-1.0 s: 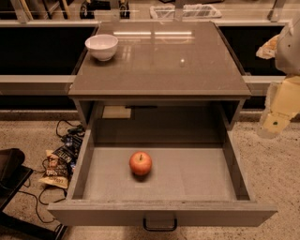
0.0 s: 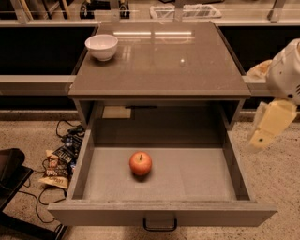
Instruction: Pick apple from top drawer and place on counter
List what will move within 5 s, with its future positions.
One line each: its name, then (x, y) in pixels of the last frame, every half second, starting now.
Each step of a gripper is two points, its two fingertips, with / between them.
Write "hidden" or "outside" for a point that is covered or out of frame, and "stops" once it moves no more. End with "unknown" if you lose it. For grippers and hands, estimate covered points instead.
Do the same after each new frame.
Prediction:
red apple: (141, 163) (141, 163) (141, 163) (141, 163) (141, 163) (141, 163) (141, 163) (133, 160) (127, 148) (128, 115) (133, 82)
robot gripper: (251, 149)/(247, 75) (216, 166)/(224, 99) (208, 167)/(219, 101) (197, 170)/(208, 107) (171, 181)/(180, 125) (146, 187)/(159, 140) (135, 188)/(149, 150) (127, 177)/(137, 149) (120, 162)/(130, 137) (119, 128)/(132, 105) (124, 95)/(135, 75)

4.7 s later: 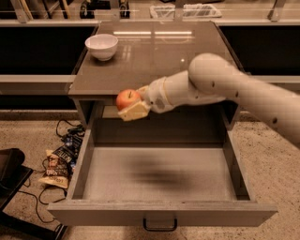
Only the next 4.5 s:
red apple: (129, 102) (135, 72) (148, 65) (161, 68) (166, 72) stops
robot gripper: (120, 115)/(133, 92) (125, 85)/(137, 67) (138, 76)/(149, 59) (150, 77)/(161, 62) (156, 81)/(165, 65) (155, 81)/(165, 65) (152, 80)/(171, 59) (156, 75)/(183, 46) (176, 64)/(201, 24) (203, 56)/(226, 7)

